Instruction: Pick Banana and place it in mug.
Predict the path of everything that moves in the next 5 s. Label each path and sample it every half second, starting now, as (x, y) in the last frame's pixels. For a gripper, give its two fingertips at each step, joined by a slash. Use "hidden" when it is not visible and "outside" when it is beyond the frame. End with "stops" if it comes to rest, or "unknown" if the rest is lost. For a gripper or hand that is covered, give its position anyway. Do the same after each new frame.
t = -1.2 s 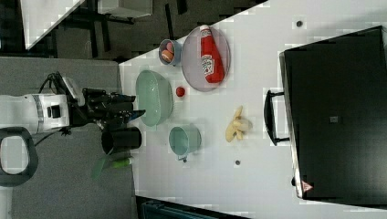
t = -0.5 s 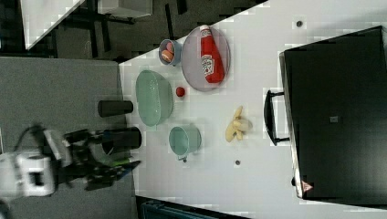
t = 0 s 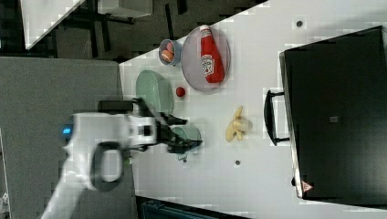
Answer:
peeled yellow toy banana: (238, 125) (238, 125) (233, 126) (221, 126) (208, 127) (170, 128) (146, 138) (156, 146) (169, 144) (177, 141) (181, 139)
black robot gripper: (187, 122)/(202, 142) (216, 128)/(227, 138) (228, 132)/(237, 136) (216, 131)/(224, 135) (203, 129)/(211, 135) (166, 130)/(174, 136) (142, 140)/(150, 146) (152, 147)/(159, 154) (164, 144)/(170, 151) (165, 139)/(174, 152) (158, 132)/(168, 150)

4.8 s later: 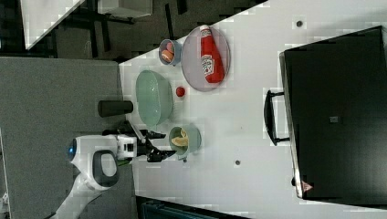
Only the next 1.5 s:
black robot gripper: (166, 136)/(176, 152) (146, 126)/(157, 148) (123, 122)/(133, 153) (131, 130)/(149, 163)

